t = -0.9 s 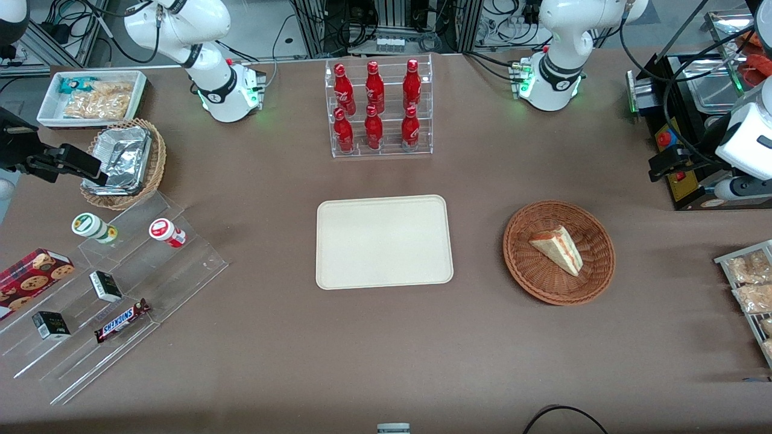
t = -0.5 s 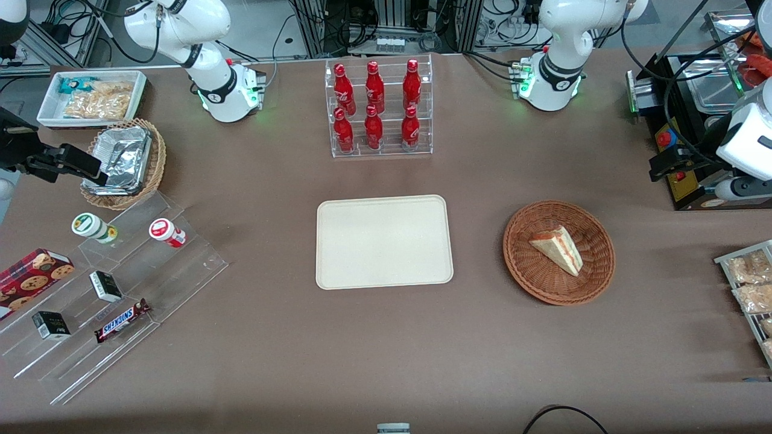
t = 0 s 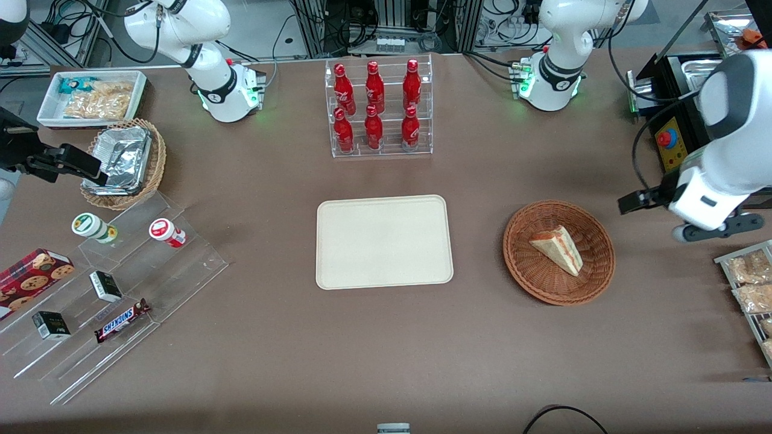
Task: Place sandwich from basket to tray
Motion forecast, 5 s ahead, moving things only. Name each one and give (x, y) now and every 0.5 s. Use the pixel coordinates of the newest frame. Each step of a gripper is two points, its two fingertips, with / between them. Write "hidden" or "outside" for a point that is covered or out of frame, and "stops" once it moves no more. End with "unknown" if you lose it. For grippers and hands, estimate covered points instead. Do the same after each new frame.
triangular sandwich: (557, 248) (557, 248) (557, 248) (557, 248) (557, 248) (567, 250) (529, 243) (459, 239) (409, 246) (391, 246) (385, 245)
gripper: (624, 209)/(666, 200) (590, 234)/(617, 213) (558, 240)/(578, 216) (549, 250)/(568, 227) (548, 251)/(561, 234) (560, 249)/(566, 242) (538, 229)/(546, 223) (450, 221)/(459, 219) (400, 232)/(409, 231) (386, 235)/(395, 234) (372, 234)/(399, 233)

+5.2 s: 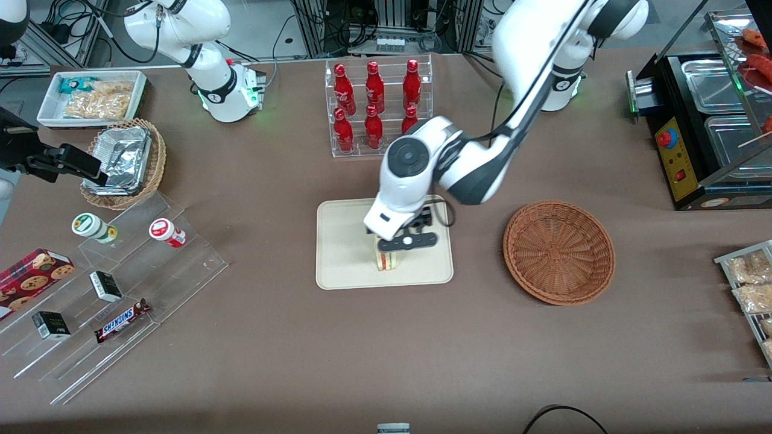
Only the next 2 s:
gripper: (381, 235)/(416, 230) (484, 209)/(523, 196) (586, 174)/(628, 160) (638, 166)/(685, 157) (638, 177)/(687, 169)

